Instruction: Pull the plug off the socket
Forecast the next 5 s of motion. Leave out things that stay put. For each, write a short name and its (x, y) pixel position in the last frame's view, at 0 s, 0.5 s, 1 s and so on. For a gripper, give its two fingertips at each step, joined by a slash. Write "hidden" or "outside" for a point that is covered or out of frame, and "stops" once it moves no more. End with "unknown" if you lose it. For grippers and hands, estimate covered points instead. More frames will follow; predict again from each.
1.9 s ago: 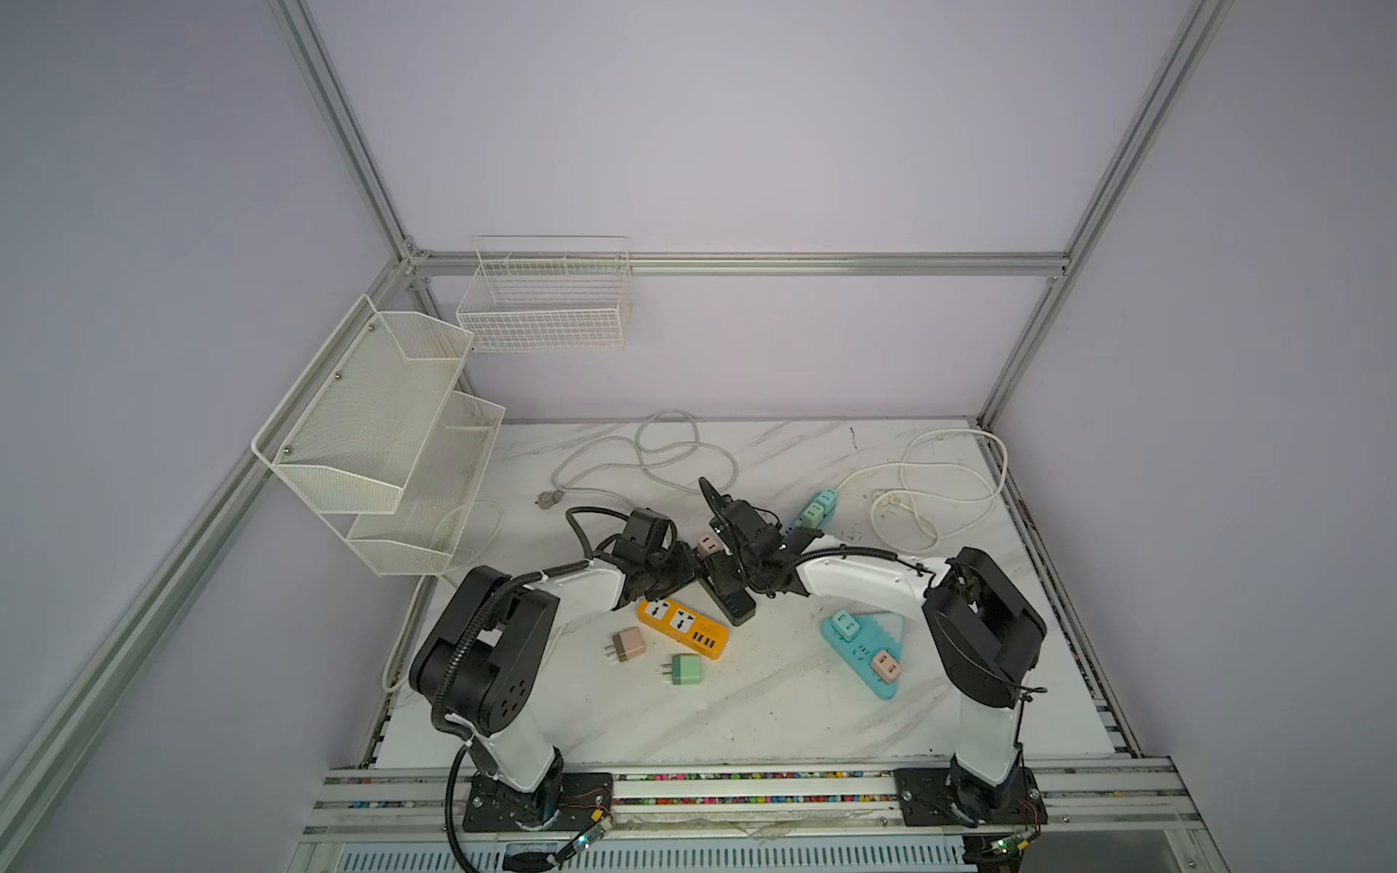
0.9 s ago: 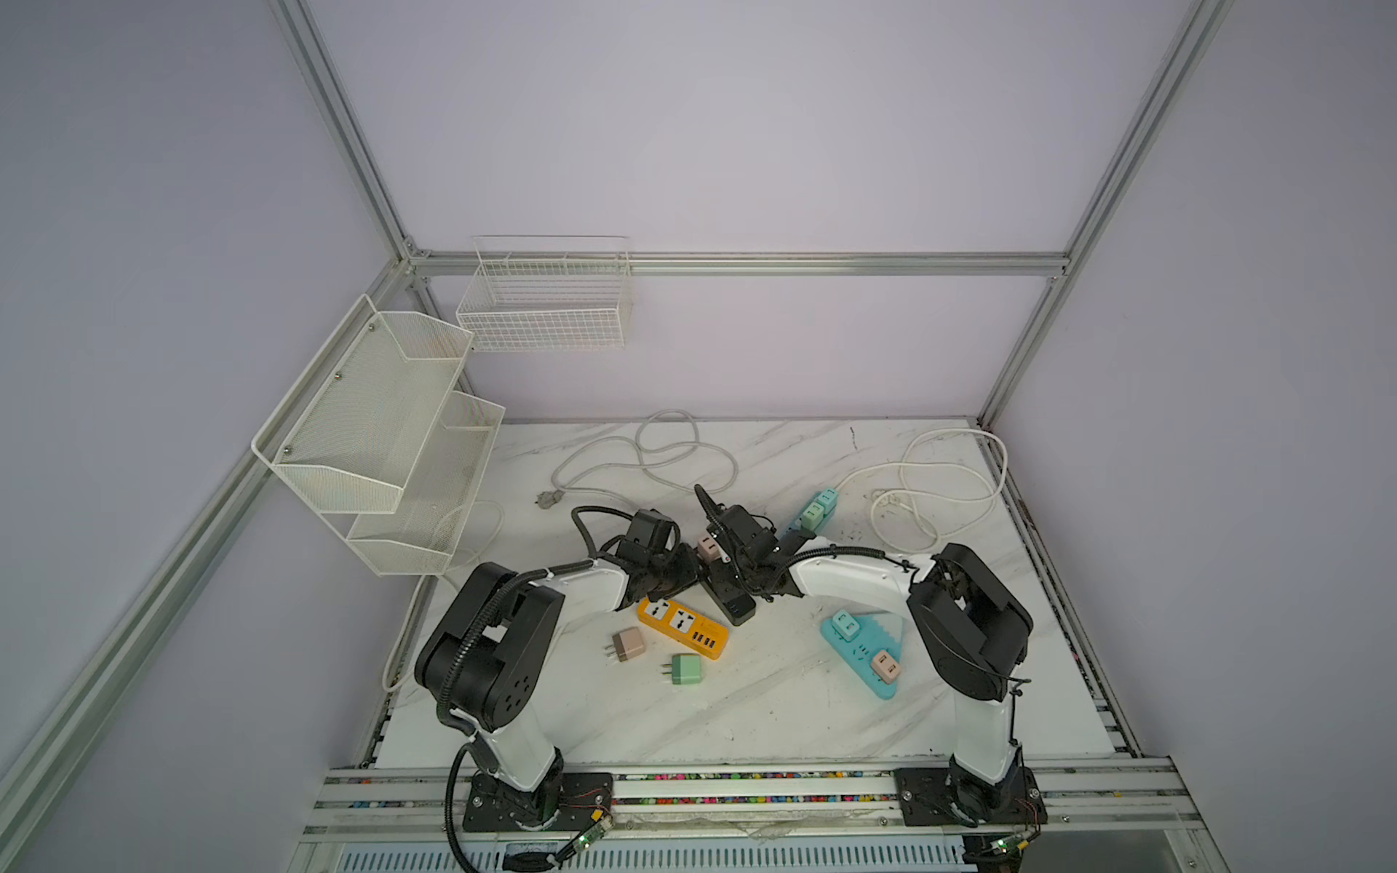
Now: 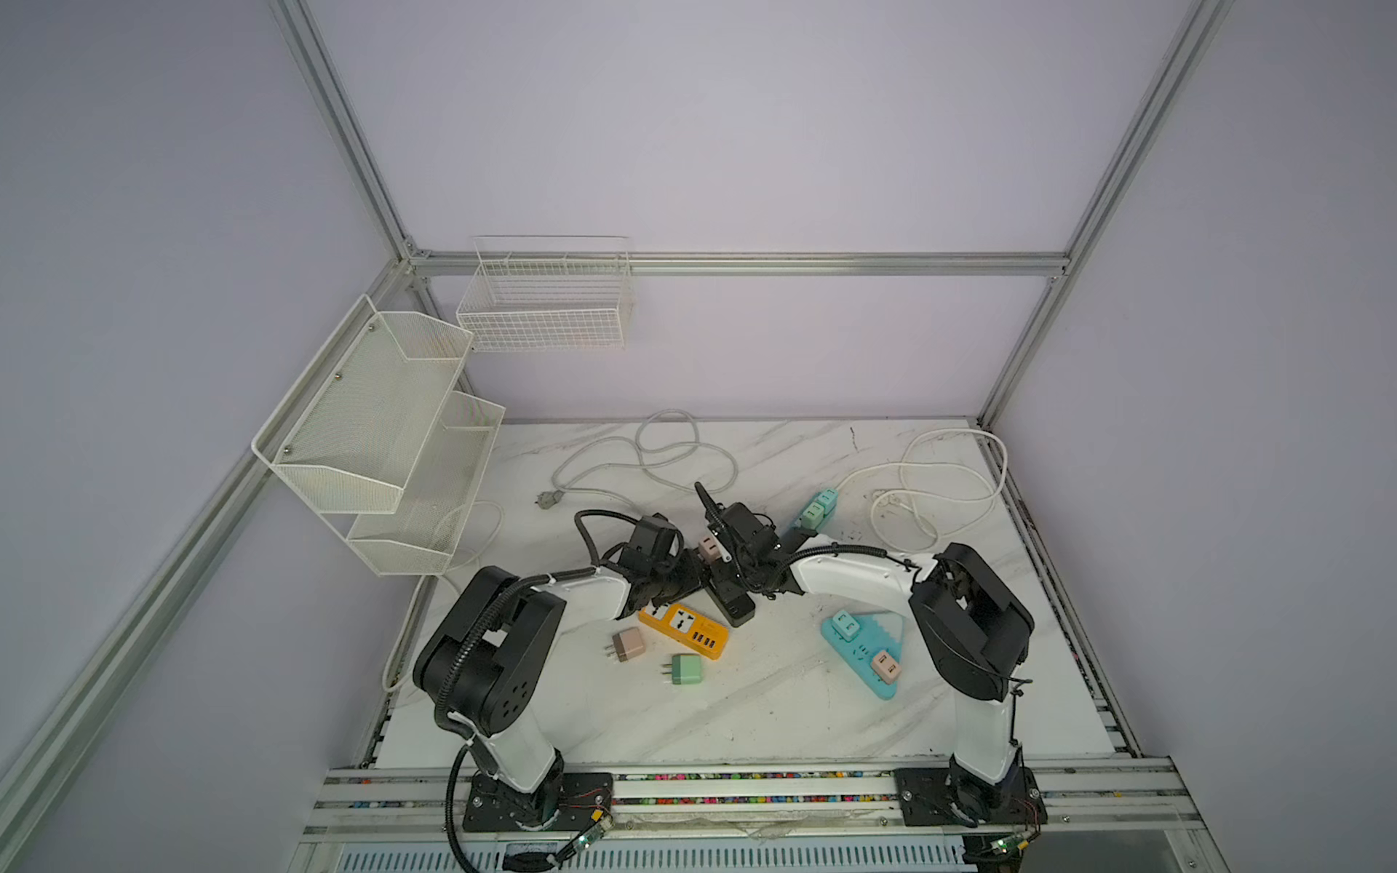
pink plug adapter: hidden hidden (723, 561) (729, 561) (728, 568) (703, 574) (657, 584) (643, 580) stops
robot's left gripper: (695, 582)/(711, 574) (696, 582)/(710, 575) (695, 583)/(709, 576) (688, 590)/(704, 583) (681, 558)/(699, 550) (641, 566)/(665, 556) (618, 582)/(645, 569) stops
robot's right gripper: (716, 580)/(728, 574) (716, 579)/(727, 573) (716, 566)/(728, 560) (717, 560)/(730, 555) (714, 567)/(726, 564) (686, 576)/(698, 575) (646, 584)/(658, 583) (627, 577)/(639, 576) (622, 578)/(635, 577) (622, 580)/(645, 577) (635, 550)/(662, 545)

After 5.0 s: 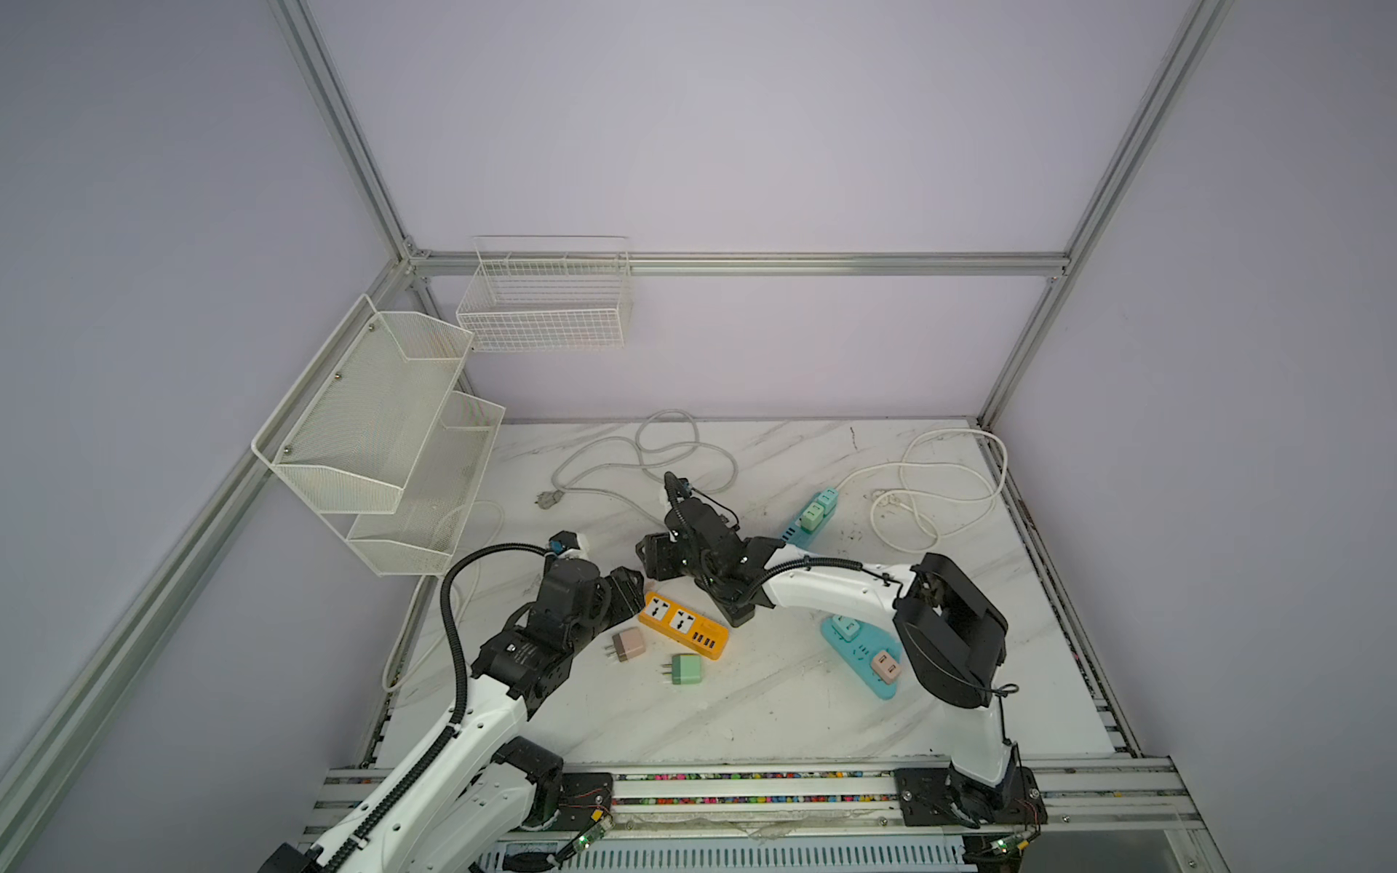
robot's left gripper: (612, 590)/(641, 575) (625, 593)/(654, 578) (638, 592)/(668, 577) (641, 588)/(671, 573) (643, 591)/(673, 576) (663, 577)/(689, 563) (682, 578)/(702, 567) (694, 575)/(711, 565) stops
robot's right gripper: (635, 550)/(662, 545) (681, 531)/(710, 525) (700, 547)/(728, 538) (699, 555)/(723, 545) (701, 559)/(716, 552) (713, 571)/(725, 565) stops

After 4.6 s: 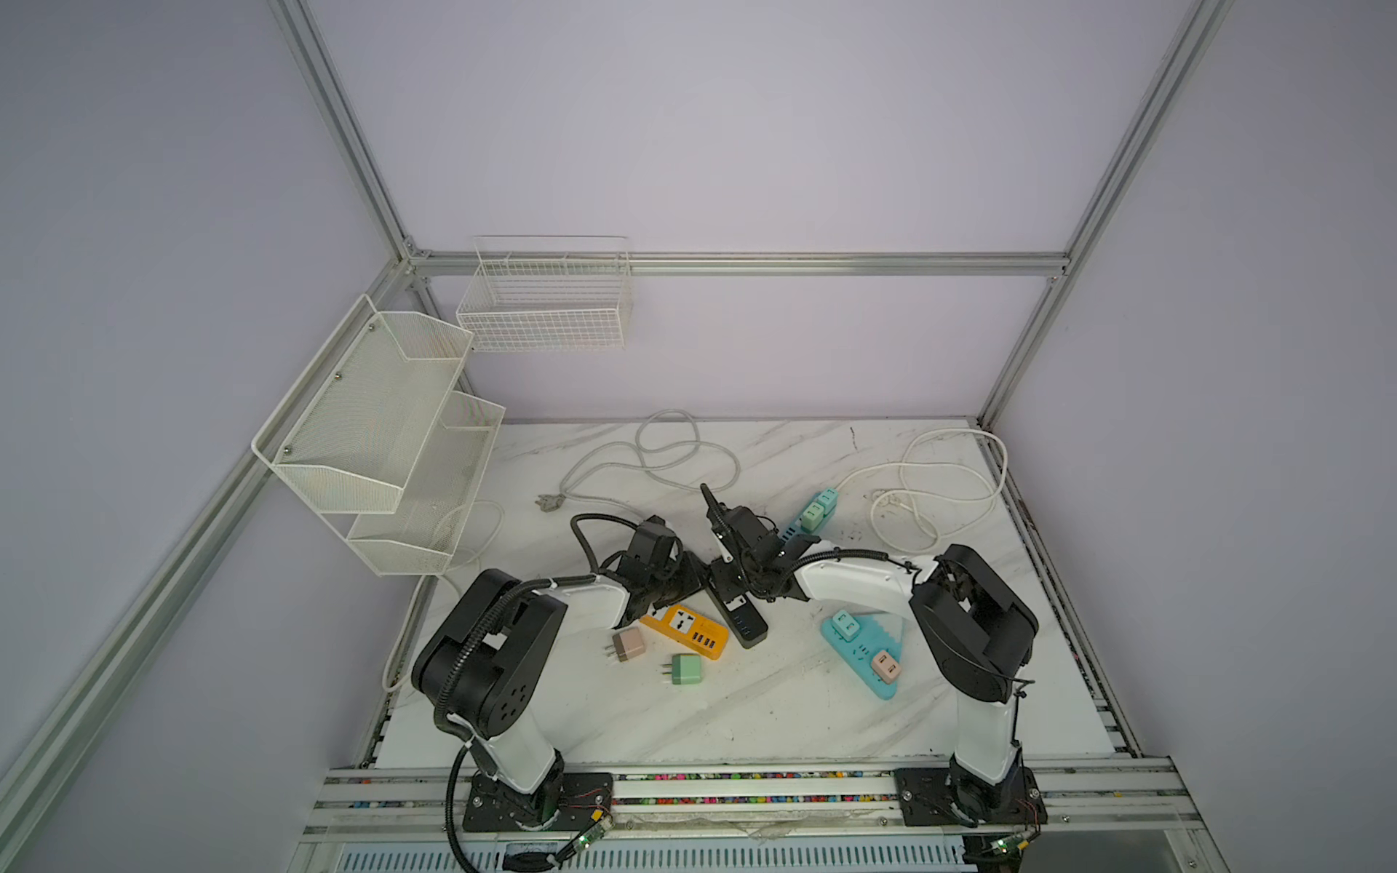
pink plug adapter: (720, 572) (721, 571) (722, 570) (723, 571) (723, 572) (729, 537) (726, 553) (699, 573) (674, 578) (663, 571) (661, 570)
robot's left gripper: (696, 582)/(711, 574) (699, 582)/(712, 575) (699, 583)/(711, 577) (701, 584)/(711, 579) (702, 584)/(711, 579) (703, 585)/(713, 580) (688, 579)/(704, 572) (647, 559)/(670, 548) (612, 583)/(641, 570) (606, 596)/(637, 581) (604, 596)/(636, 580)
robot's right gripper: (715, 575)/(727, 569) (717, 574)/(729, 568) (716, 575)/(728, 569) (716, 574)/(729, 569) (717, 574)/(729, 568) (721, 535)/(734, 531) (718, 555)/(731, 552) (693, 570)/(705, 568) (668, 585)/(679, 584) (654, 570)/(666, 570) (651, 571)/(663, 572)

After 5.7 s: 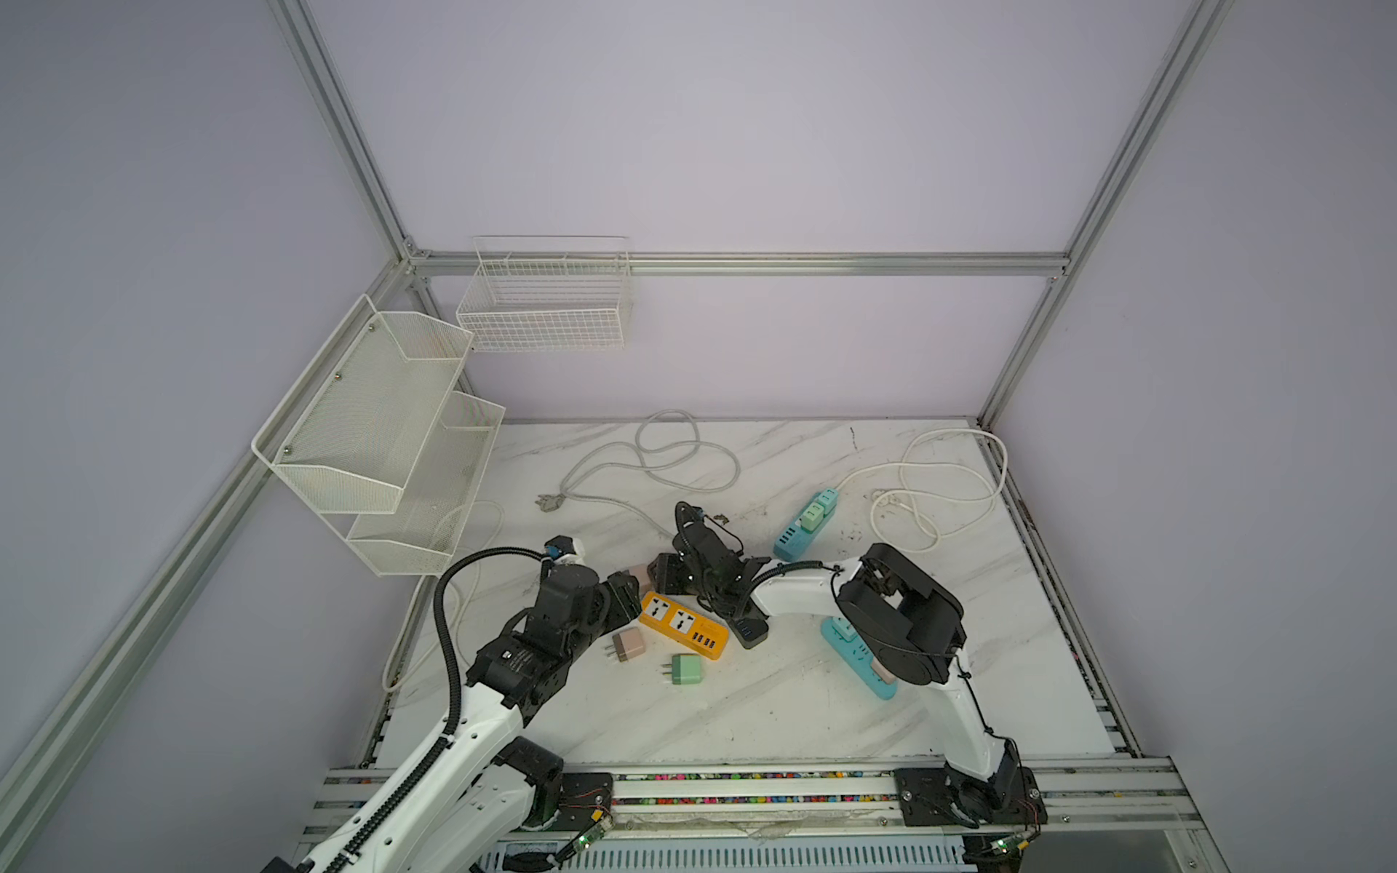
robot's left gripper: (604, 596)/(636, 580) (605, 596)/(638, 581) (625, 598)/(655, 582) (674, 606)/(705, 595) (722, 612)/(754, 605) (744, 615)/(776, 610) (745, 615)/(777, 610) (748, 615)/(780, 610) (767, 610)/(797, 605) (790, 613)/(815, 609) (807, 637)/(827, 633)
robot's right gripper: (648, 570)/(669, 571) (653, 541)/(680, 542) (690, 517)/(720, 516) (758, 525)/(797, 527) (812, 552)/(855, 560) (823, 594)/(864, 599) (825, 622)/(857, 623) (830, 622)/(854, 623) (834, 615)/(849, 616) stops

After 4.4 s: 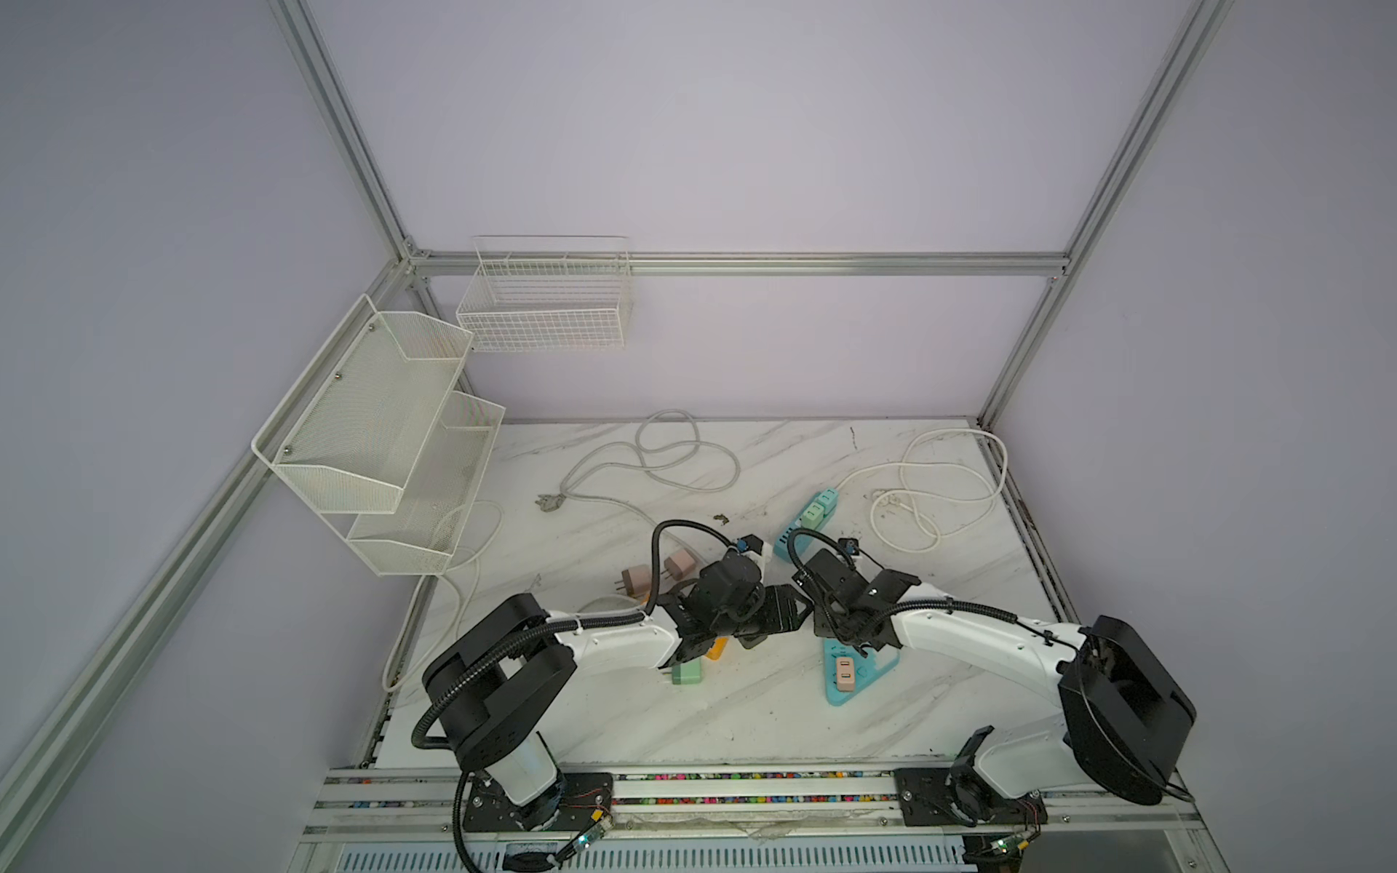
blue triangular socket with plugs: (853, 661) (853, 661) (853, 661) (853, 661) (855, 661) (860, 661) (858, 660) (851, 658) (843, 653) (834, 646) (833, 639)
robot's left gripper: (785, 611)/(812, 606) (804, 634)/(824, 630) (818, 651)/(834, 648) (819, 658)/(831, 655) (822, 659)/(832, 656) (826, 662)/(835, 659) (830, 664)/(839, 661) (826, 663)/(841, 658) (809, 658)/(827, 651) (805, 650)/(823, 642) (808, 645)/(822, 639)

